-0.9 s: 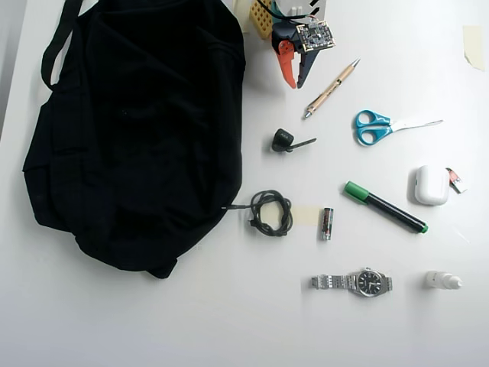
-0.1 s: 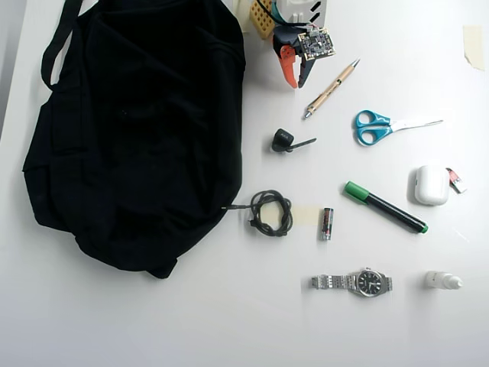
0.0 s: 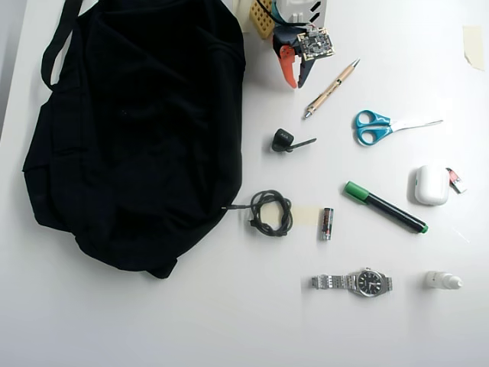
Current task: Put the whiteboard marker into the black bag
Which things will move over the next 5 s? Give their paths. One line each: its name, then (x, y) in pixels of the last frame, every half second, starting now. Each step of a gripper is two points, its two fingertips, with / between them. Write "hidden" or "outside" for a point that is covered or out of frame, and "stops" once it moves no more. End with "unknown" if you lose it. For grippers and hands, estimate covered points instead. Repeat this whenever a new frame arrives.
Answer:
gripper: (290, 92)/(290, 92) (290, 86)/(290, 86) (295, 93)/(295, 93) (346, 117)/(361, 104) (381, 137)/(393, 121) (385, 175)/(402, 156) (386, 187)/(404, 170) (380, 190)/(399, 175) (379, 190)/(399, 176) (384, 190)/(398, 171) (381, 189)/(394, 171)

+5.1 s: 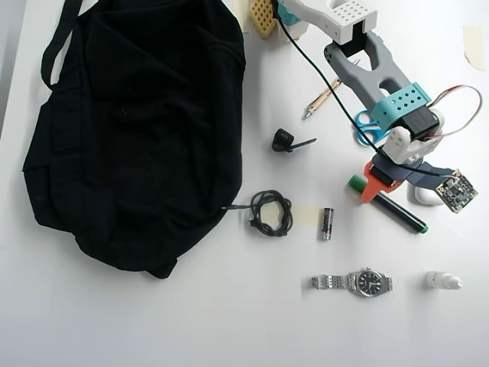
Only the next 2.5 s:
black whiteboard marker with green cap: (388, 204) (395, 197) (305, 201) (180, 166) (150, 161) (151, 161)
gripper: (381, 189)/(392, 174) (382, 192)/(385, 188) (340, 193)/(344, 190) (164, 159)/(171, 161) (140, 139)/(163, 149) (256, 85)/(267, 88)

